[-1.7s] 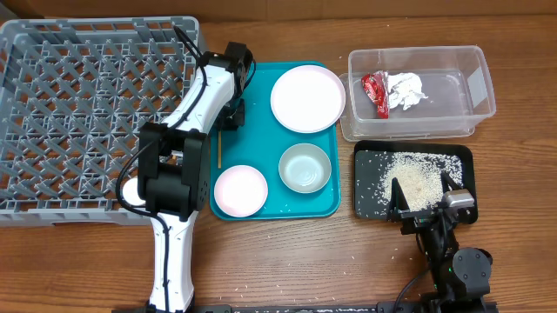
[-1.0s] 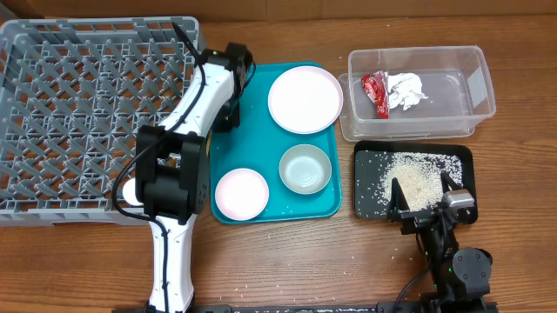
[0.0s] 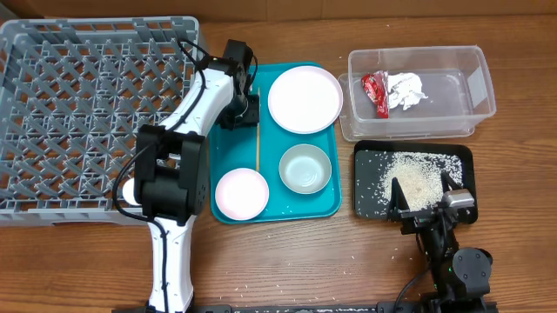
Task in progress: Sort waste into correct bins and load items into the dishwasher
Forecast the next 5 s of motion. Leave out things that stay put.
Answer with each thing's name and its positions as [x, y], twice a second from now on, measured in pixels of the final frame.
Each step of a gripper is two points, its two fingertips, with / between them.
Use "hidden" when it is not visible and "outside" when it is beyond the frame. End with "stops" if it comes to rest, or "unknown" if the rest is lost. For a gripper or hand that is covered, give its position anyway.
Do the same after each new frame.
wooden chopstick: [259, 130] [269, 132] [270, 132] [275, 130] [275, 130] [265, 132] [222, 90] [187, 109] [183, 128] [183, 129] hidden
robot's left gripper: [238, 126]/[252, 125] [244, 130]/[255, 129] [262, 134]/[274, 134] [258, 141]/[263, 141] [260, 134]/[272, 133] [264, 146]/[264, 146] [225, 92]/[225, 92] [172, 110]/[178, 110] [166, 92]/[212, 91] [240, 109]/[262, 108] [247, 108]/[270, 108]

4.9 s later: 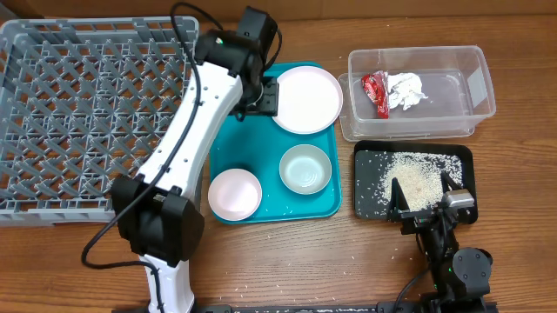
pale grey bowl: [305, 169] [305, 169] [298, 154] [180, 100] [130, 86] [137, 88] [141, 95] [144, 97] [145, 99] [146, 100] [153, 106]
robot's left gripper: [243, 108]/[269, 109] [270, 150]/[287, 153] [274, 152]/[274, 152] [158, 96]/[158, 96] [107, 84]/[107, 84] [124, 86]/[124, 86] [135, 93]/[135, 93] [133, 95]/[133, 95] [132, 96]/[132, 97] [131, 98]/[132, 98] [147, 116]/[151, 118]

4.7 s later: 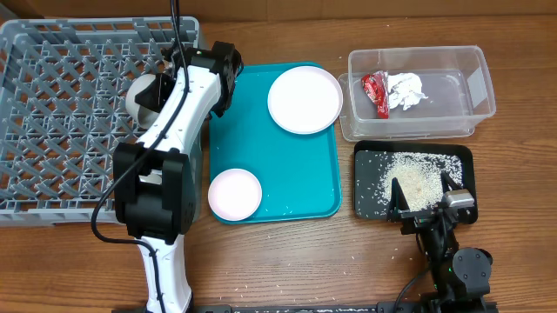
pale grey bowl: [146, 101] [153, 106] hidden [168, 131] stops
small pink bowl: [235, 194] [235, 194] [235, 194] [241, 190] [259, 179] [267, 175] [267, 176] [162, 145] [82, 120] [99, 120] [112, 119]
robot's left gripper: [139, 102]/[139, 102] [150, 113]/[167, 116] [225, 123]/[245, 123] [245, 180]/[246, 180] [288, 167]/[289, 168] [237, 168]/[251, 169] [242, 179]/[242, 179] [128, 123]/[128, 123] [65, 135]/[65, 135] [88, 130]/[88, 130] [102, 128]/[103, 128]

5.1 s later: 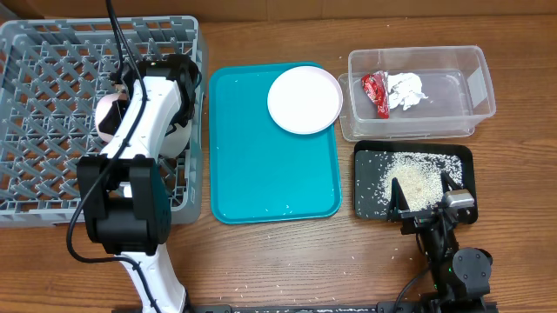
small pink bowl: [114, 118] [140, 122] [144, 122] [144, 123] hidden [144, 123] stops
pink plate: [305, 100] [305, 100] [305, 100] [314, 121] [243, 105] [139, 82] [75, 89] [75, 104] [96, 107] [97, 110] [93, 112]
robot's left gripper: [103, 131]/[105, 131] [149, 112]/[171, 112] [272, 83]/[292, 82] [279, 125]/[283, 124] [227, 111]/[227, 111] [90, 82]/[90, 82] [39, 113]/[39, 113] [61, 115]/[62, 115] [103, 89]/[144, 103] [251, 69]/[296, 82] [265, 97]/[310, 104]

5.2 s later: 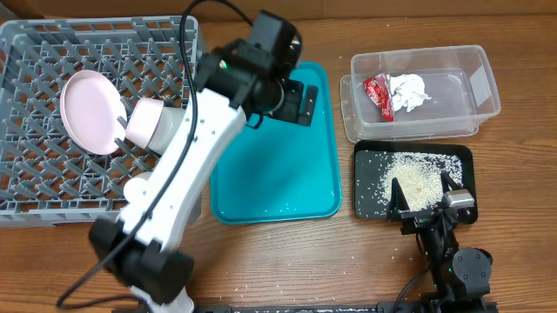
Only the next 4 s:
robot's left gripper: [264, 100]/[310, 110] [233, 156]/[288, 188] [147, 169]/[216, 190] [152, 142]/[213, 158] [156, 173]/[208, 183] [174, 179]/[219, 188] stops

